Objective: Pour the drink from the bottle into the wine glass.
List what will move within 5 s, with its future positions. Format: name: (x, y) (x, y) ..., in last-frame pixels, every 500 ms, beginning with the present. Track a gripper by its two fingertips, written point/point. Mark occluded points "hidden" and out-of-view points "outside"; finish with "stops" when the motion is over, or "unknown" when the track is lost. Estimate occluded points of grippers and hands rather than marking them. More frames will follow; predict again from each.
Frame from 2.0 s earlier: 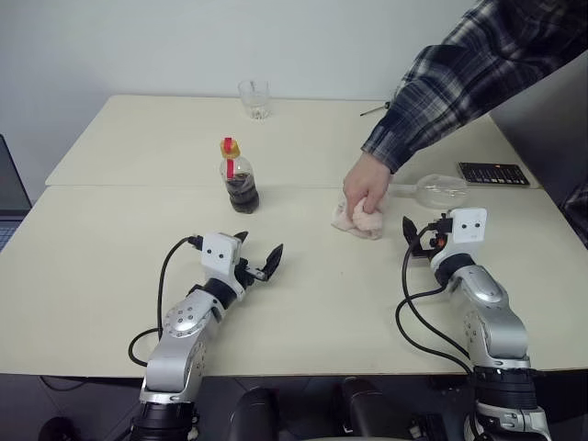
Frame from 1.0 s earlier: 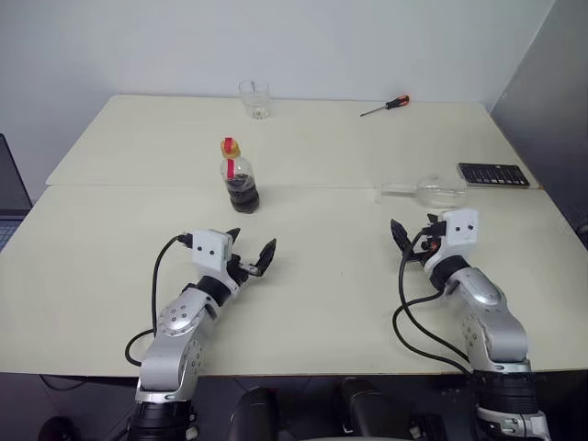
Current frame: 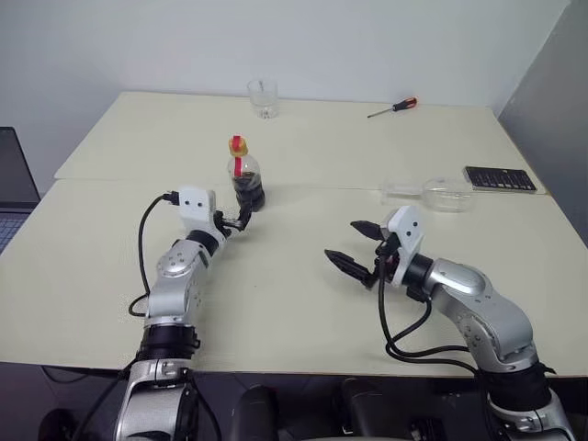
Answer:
plastic bottle of dark drink: (246, 178) (248, 176) (250, 176) (257, 179) (275, 186) (300, 192) (325, 198) (330, 199) stops
yellow bottle cap: (237, 143) (239, 142) (240, 142) (250, 145) (272, 151) (301, 156) (331, 161) (336, 161) (337, 158) (337, 161) (336, 163)
left gripper: (210, 194)/(250, 199) (227, 179)/(266, 188) (233, 167)/(272, 173) (243, 172)/(273, 178) (262, 178)/(289, 185) (287, 185)/(314, 193) (312, 191)/(338, 202) (317, 193)/(343, 203) (317, 192)/(343, 202) (319, 195)/(344, 204) (320, 197)/(345, 206)
right gripper: (324, 250)/(350, 223) (322, 253)/(348, 225) (325, 253)/(351, 225) (332, 230)/(362, 204) (335, 189)/(370, 168) (323, 175)/(359, 157) (312, 162)/(349, 147) (318, 160)/(346, 149) (316, 163)/(345, 152) (318, 163)/(345, 154) (319, 168)/(345, 159)

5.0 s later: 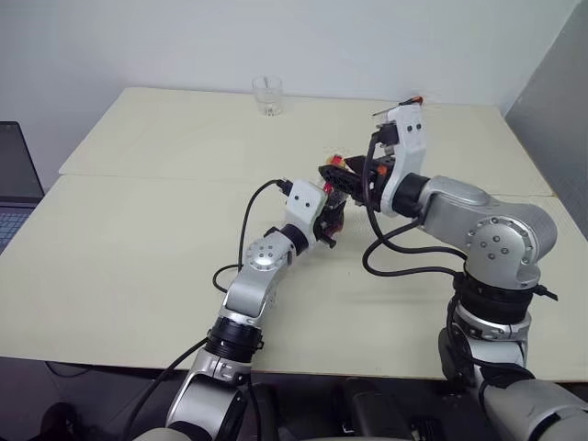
plastic bottle of dark drink: (332, 200) (332, 201) (334, 202) (336, 208) (334, 211) (353, 217) (359, 220) (359, 223) (361, 224) stops
yellow bottle cap: (336, 163) (337, 163) (339, 164) (338, 170) (334, 175) (356, 180) (362, 183) (362, 187) (365, 187) (369, 187) (371, 193)
left gripper: (320, 197)/(345, 206) (320, 196)/(346, 206) (322, 196)/(348, 206) (327, 198)/(351, 209) (326, 201)/(349, 215) (349, 207)/(369, 221) (362, 211)/(377, 228) (365, 216)/(377, 235) stops
right gripper: (319, 168)/(345, 159) (326, 168)/(346, 160) (329, 169)/(347, 159) (334, 179)/(342, 161) (331, 186)/(335, 166) (330, 202)/(329, 160) (357, 190)/(380, 151) (364, 183)/(400, 158) (358, 187)/(388, 171) (354, 189)/(379, 181) (358, 200)/(371, 186)

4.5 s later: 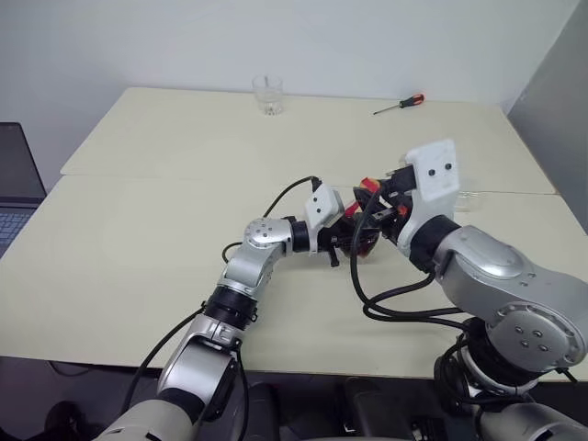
plastic bottle of dark drink: (362, 224) (361, 228) (359, 233) (360, 232) (368, 234) (372, 234) (370, 232) (373, 233) (374, 232) (367, 230) (367, 230)
yellow bottle cap: (369, 187) (371, 193) (373, 198) (372, 196) (381, 198) (388, 198) (386, 196) (390, 197) (393, 197) (384, 194) (385, 193)
left gripper: (367, 216)/(379, 233) (365, 219)/(377, 238) (364, 223)/(375, 242) (365, 221)/(377, 240) (372, 223)/(384, 241) (376, 222)/(389, 239) (374, 220)/(388, 237) (377, 221)/(390, 239) (378, 221)/(390, 240) (369, 219)/(382, 236) (369, 219)/(382, 236)
right gripper: (354, 189)/(379, 181) (358, 200)/(371, 186) (362, 210)/(363, 191) (392, 203)/(401, 147) (382, 199)/(417, 161) (365, 186)/(408, 169) (358, 181)/(401, 173) (361, 182)/(402, 173) (379, 198)/(421, 186) (393, 204)/(434, 193) (362, 190)/(401, 180)

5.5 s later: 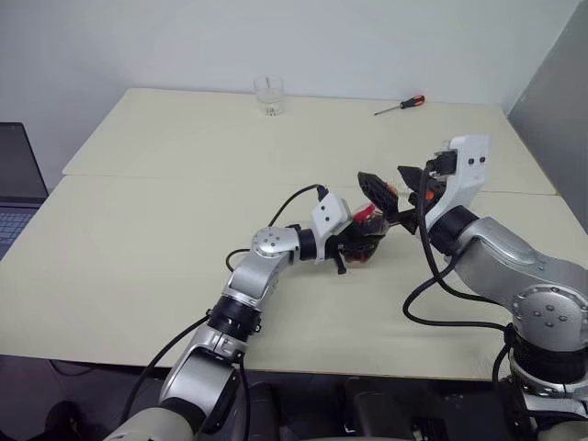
plastic bottle of dark drink: (367, 230) (367, 230) (367, 230) (367, 230) (325, 210) (283, 190) (241, 180) (227, 182) (213, 185) (214, 185) (207, 186)
yellow bottle cap: (387, 193) (386, 193) (386, 193) (384, 193) hidden hidden hidden hidden (468, 215) hidden hidden
left gripper: (370, 219)/(384, 236) (370, 219)/(383, 236) (369, 219)/(382, 236) (369, 219)/(382, 236) (321, 201)/(340, 214) (273, 184)/(297, 192) (225, 174)/(253, 178) (211, 178)/(240, 180) (198, 182)/(227, 181) (214, 231)/(249, 237) (255, 215)/(285, 238)
right gripper: (358, 173)/(398, 167) (364, 175)/(401, 171) (365, 187)/(401, 183) (373, 191)/(400, 186) (388, 183)/(408, 179) (403, 175)/(417, 172) (389, 189)/(407, 183) (368, 210)/(391, 195) (346, 231)/(375, 208) (382, 214)/(399, 208) (405, 180)/(426, 183)

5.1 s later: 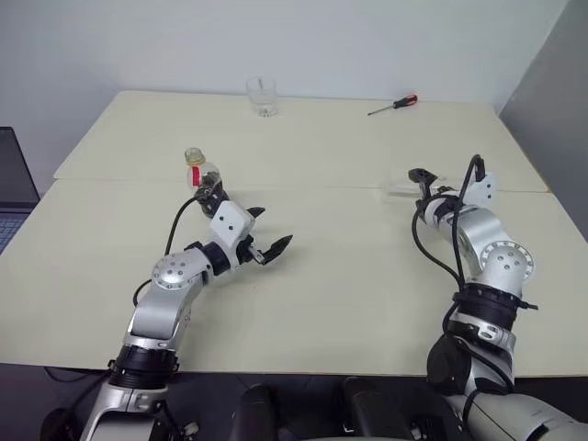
clear wine glass: (433, 192) (430, 191) (431, 186) (426, 152) (356, 159) (301, 166) (306, 171) (312, 175) stops
left gripper: (265, 209)/(293, 235) (276, 204)/(302, 234) (270, 203)/(297, 233) (262, 213)/(290, 241) (259, 209)/(289, 235) (254, 206)/(286, 230) (239, 214)/(272, 233) (224, 221)/(258, 235) (210, 222)/(246, 231) (199, 213)/(235, 220) (188, 201)/(225, 208)
right gripper: (409, 172)/(432, 176) (397, 171)/(418, 173) (401, 170)/(420, 171) (394, 166)/(404, 165) (341, 180)/(351, 178) (301, 193)/(312, 188) (315, 205)/(333, 191) (330, 216)/(354, 194) (350, 213)/(374, 183) (333, 213)/(353, 174) (320, 216)/(337, 171)

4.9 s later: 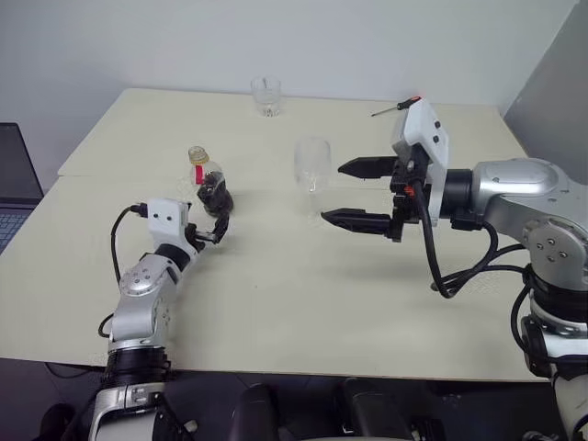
plastic bottle of dark drink: (211, 185) (211, 185) (212, 184) (218, 180) (245, 133) (269, 81) (263, 106) (268, 112) stops
left gripper: (191, 203)/(227, 211) (189, 189)/(228, 197) (200, 180)/(240, 189) (206, 176)/(240, 183) (232, 126)/(260, 134) (264, 71)/(284, 90) (268, 94)/(270, 120) (272, 100)/(271, 125) (274, 101)/(271, 127) stops
right gripper: (321, 215)/(338, 170) (318, 218)/(335, 173) (319, 219)/(336, 174) (325, 201)/(347, 159) (345, 185)/(375, 148) (362, 206)/(395, 168) (365, 213)/(399, 175) stops

